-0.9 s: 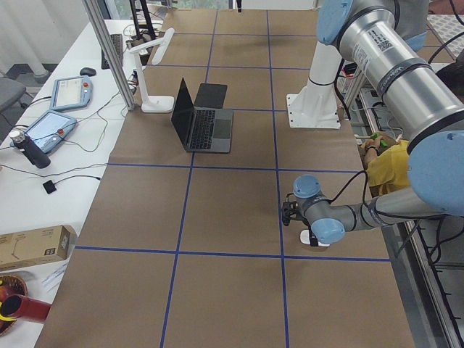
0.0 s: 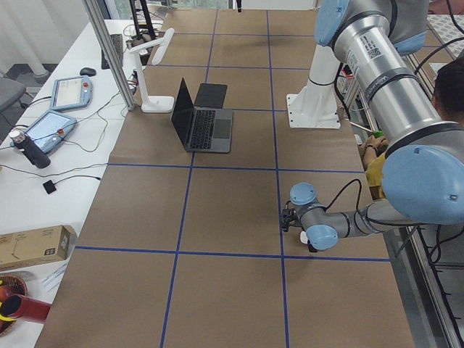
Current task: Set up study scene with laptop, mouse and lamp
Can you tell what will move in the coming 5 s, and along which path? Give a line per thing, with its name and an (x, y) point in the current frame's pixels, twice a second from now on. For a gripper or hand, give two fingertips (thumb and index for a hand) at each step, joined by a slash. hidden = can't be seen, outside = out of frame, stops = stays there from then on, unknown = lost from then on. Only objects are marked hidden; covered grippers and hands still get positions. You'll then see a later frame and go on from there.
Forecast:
white computer mouse: (315, 238) (315, 230) (315, 223) (309, 209) (291, 181) (274, 152) (256, 121) (238, 95) (223, 88) (215, 93) (210, 96)
human hand on the left: (377, 138)/(384, 136) (377, 138)/(383, 136) (377, 137)/(382, 135) (382, 134)/(387, 131) (399, 125)/(404, 120) (416, 116)/(421, 108) (396, 127)/(402, 122) (375, 139)/(381, 137) stops
robot's left gripper: (315, 250)/(315, 230) (316, 246)/(317, 233) (315, 240)/(316, 227) (315, 219)/(316, 205) (299, 192)/(299, 179) (276, 161)/(276, 150) (257, 124)/(256, 115) (238, 100)/(238, 92) (221, 91)/(221, 85) (212, 93)/(213, 86) (207, 97)/(208, 89)

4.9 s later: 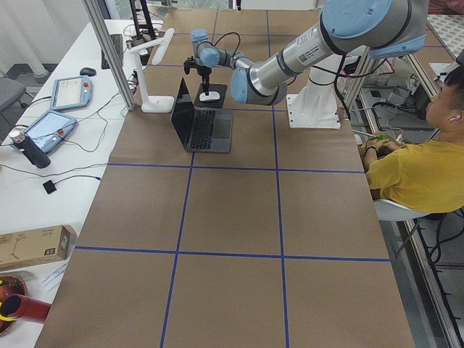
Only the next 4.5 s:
human hand on the left: (376, 141)/(383, 139) (378, 139)/(386, 137) (381, 137)/(389, 135) (384, 136)/(392, 133) stops
human hand on the right: (386, 140)/(380, 144) (390, 139)/(383, 142) (393, 137)/(386, 141) (397, 136)/(389, 139) outside outside outside outside (399, 138)/(392, 139) (399, 138)/(392, 139)
robot's left gripper: (208, 96)/(208, 89) (206, 94)/(208, 85) (211, 95)/(213, 84) (214, 112)/(219, 99) (203, 148)/(212, 134) (204, 203)/(216, 184) (225, 244)/(232, 219) (229, 246)/(235, 221) stops

